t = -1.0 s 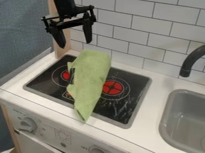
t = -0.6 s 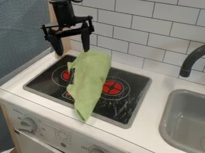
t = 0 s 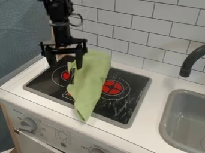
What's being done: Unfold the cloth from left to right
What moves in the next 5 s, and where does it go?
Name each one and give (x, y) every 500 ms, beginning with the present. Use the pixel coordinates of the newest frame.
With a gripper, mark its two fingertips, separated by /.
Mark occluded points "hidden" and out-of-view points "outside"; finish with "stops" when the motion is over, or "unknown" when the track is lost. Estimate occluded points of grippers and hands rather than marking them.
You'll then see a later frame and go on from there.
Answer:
green cloth: (89, 81) (88, 82) (85, 85) (84, 86) (86, 83) (92, 79) (100, 85) (105, 89) (107, 91) stops
black robot gripper: (53, 67)/(79, 69) (56, 78)/(79, 81) (59, 86)/(74, 85) (63, 89)/(70, 88) (65, 82)/(72, 81) (77, 67)/(84, 66) (109, 70)/(116, 70) (129, 84)/(136, 84) (135, 96)/(142, 96) (129, 94)/(149, 95) (126, 88)/(153, 88)

